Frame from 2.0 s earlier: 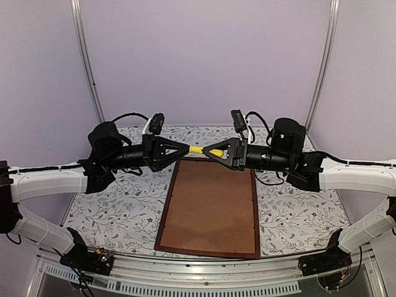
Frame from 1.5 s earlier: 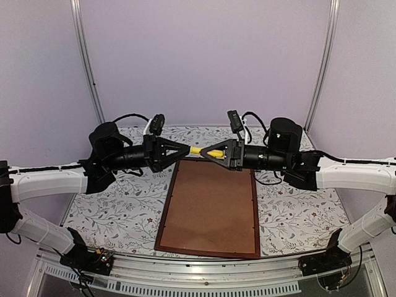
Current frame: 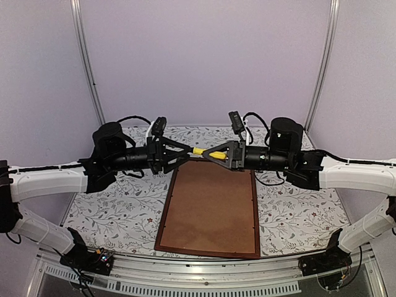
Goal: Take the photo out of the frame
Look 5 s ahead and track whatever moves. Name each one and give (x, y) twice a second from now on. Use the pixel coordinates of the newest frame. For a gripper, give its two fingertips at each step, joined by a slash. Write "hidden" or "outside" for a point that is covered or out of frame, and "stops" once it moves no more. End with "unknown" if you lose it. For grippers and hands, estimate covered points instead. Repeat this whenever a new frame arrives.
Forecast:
brown wooden picture frame: (211, 206) (211, 206) (211, 206) (211, 206) (213, 205) (223, 202) stops
yellow-handled screwdriver: (204, 152) (207, 156) (212, 171) (220, 191) (231, 207) (239, 211) (233, 218) (217, 219) (211, 220) stops
robot's left gripper: (189, 157)/(190, 149) (174, 152)/(178, 139) (158, 171)/(172, 162) (151, 220)/(169, 215) (156, 237)/(176, 232) (179, 239)/(201, 236) (169, 227)/(181, 224) (174, 228)/(180, 227) (177, 231)/(181, 230) (179, 232)/(182, 231) (181, 231)/(182, 231)
robot's right gripper: (204, 154)/(206, 155) (208, 157)/(210, 158) (213, 166)/(216, 167) (222, 199)/(225, 200) (231, 207)/(234, 208) (242, 211)/(245, 211) (235, 217)/(238, 217) (218, 218)/(221, 219) (212, 221)/(215, 222) (210, 223)/(213, 224) (210, 223)/(213, 224)

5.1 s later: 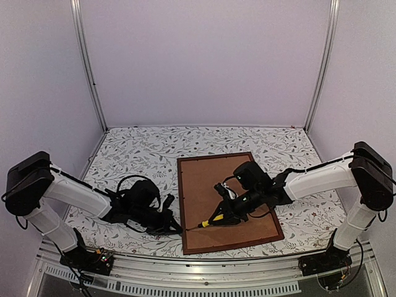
yellow-handled screwdriver: (209, 222) (208, 221) (204, 219) (198, 219) (194, 221) (190, 222) (189, 222) (189, 222) (189, 220) (197, 211) (221, 192)
robot's left gripper: (181, 231)/(182, 231) (183, 231)/(183, 231) (185, 232)/(185, 232) (188, 231)/(188, 231) (189, 232)/(189, 232) (189, 232)/(189, 232) (189, 232)/(189, 232) (190, 232)/(190, 232) (190, 234)/(190, 234) (184, 236)/(184, 236) (178, 207)/(184, 206)
robot's right gripper: (210, 223)/(213, 224) (209, 221)/(212, 222) (204, 219)/(207, 219) (198, 219)/(203, 219) (192, 223)/(197, 222) (189, 227)/(195, 225) (189, 228)/(194, 226) (190, 227)/(195, 225) (194, 226)/(200, 224) (196, 216)/(201, 215) (225, 189)/(230, 188)

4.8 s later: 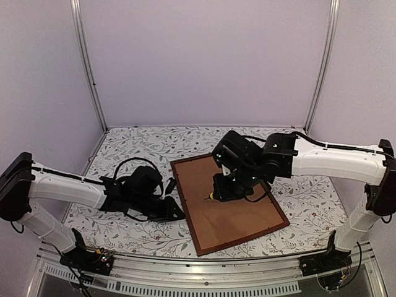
brown wooden picture frame: (226, 197) (226, 197) (227, 197) (230, 200) (238, 211) (242, 214) stops
yellow-handled screwdriver: (214, 196) (234, 185) (245, 181) (245, 183) (244, 186) (240, 191) (235, 196) (230, 200) (227, 203) (224, 205) (224, 205)
robot's left gripper: (182, 217)/(185, 217) (172, 197)/(185, 196) (174, 193)/(185, 193) (182, 192)/(188, 192) (193, 200)/(198, 200) (196, 203)/(202, 203) (190, 198)/(199, 198) (189, 206)/(197, 205) (194, 211)/(199, 210) (195, 214)/(198, 213) (197, 214)/(198, 213)
robot's right gripper: (215, 196)/(220, 195) (238, 181)/(243, 181) (248, 182)/(252, 182) (247, 183)/(252, 183) (246, 188)/(250, 188) (242, 192)/(246, 192) (233, 198)/(236, 198) (231, 201)/(234, 201) (229, 203)/(232, 204) (226, 205)/(228, 205) (224, 206)/(227, 206)

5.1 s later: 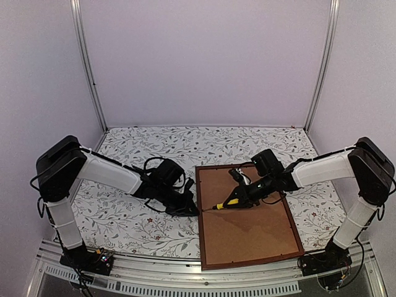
yellow-handled screwdriver: (223, 205) (223, 205) (224, 201) (226, 199) (227, 201) (226, 202) (226, 203) (224, 205) (219, 204) (216, 203) (213, 203)
robot's right gripper: (224, 206)/(227, 207) (225, 206)/(228, 207) (223, 204)/(226, 205) (227, 196)/(230, 197) (230, 202)/(233, 203) (228, 203)/(230, 204) (228, 205)/(230, 206) (225, 208)/(228, 209) (219, 206)/(223, 207) (212, 207)/(216, 207) (206, 207)/(211, 207)

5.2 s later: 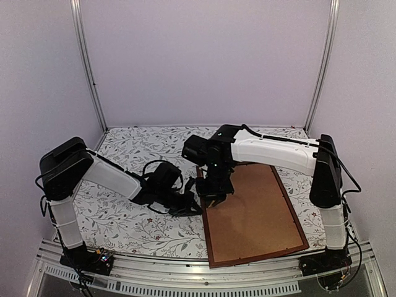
yellow-handled screwdriver: (212, 202) (211, 202) (209, 202) (208, 202) (207, 200) (210, 193) (228, 188) (244, 185) (249, 184) stops
robot's left gripper: (202, 213)/(203, 213) (202, 213)/(203, 213) (202, 213)/(203, 213) (202, 213)/(203, 212) (204, 214)/(204, 214) (207, 208)/(207, 208) (203, 180)/(208, 180) (195, 179)/(205, 178) (200, 190)/(211, 190) (200, 194)/(211, 194) (196, 199)/(207, 200)
robot's right gripper: (206, 207)/(211, 207) (204, 208)/(209, 207) (204, 208)/(209, 207) (203, 207)/(208, 206) (208, 208)/(213, 207) (209, 195)/(213, 194) (233, 184)/(238, 184) (247, 186)/(251, 187) (252, 186)/(256, 186) stops

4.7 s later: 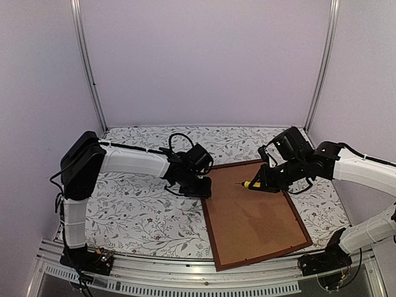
brown wooden picture frame: (249, 210) (248, 210) (240, 212) (232, 214) (227, 216) stops
yellow-handled screwdriver: (249, 184) (248, 183) (248, 183) (247, 184) (244, 186) (239, 187) (232, 186) (223, 183) (218, 177) (215, 168) (214, 165)
robot's left gripper: (200, 195)/(210, 196) (196, 199)/(206, 200) (194, 197)/(199, 197) (187, 192)/(191, 192) (186, 192)/(189, 192) (182, 192)/(189, 192) (187, 170)/(195, 169) (178, 177)/(187, 176) (180, 174)/(185, 168) (185, 161)/(186, 154) (186, 160)/(186, 157)
robot's right gripper: (250, 187)/(254, 187) (250, 186)/(253, 187) (249, 186)/(252, 187) (248, 185)/(252, 186) (245, 188)/(249, 189) (240, 190)/(243, 191) (236, 190)/(238, 190) (223, 184)/(226, 185) (220, 180)/(222, 181) (216, 168)/(217, 170) (215, 167)/(216, 169)

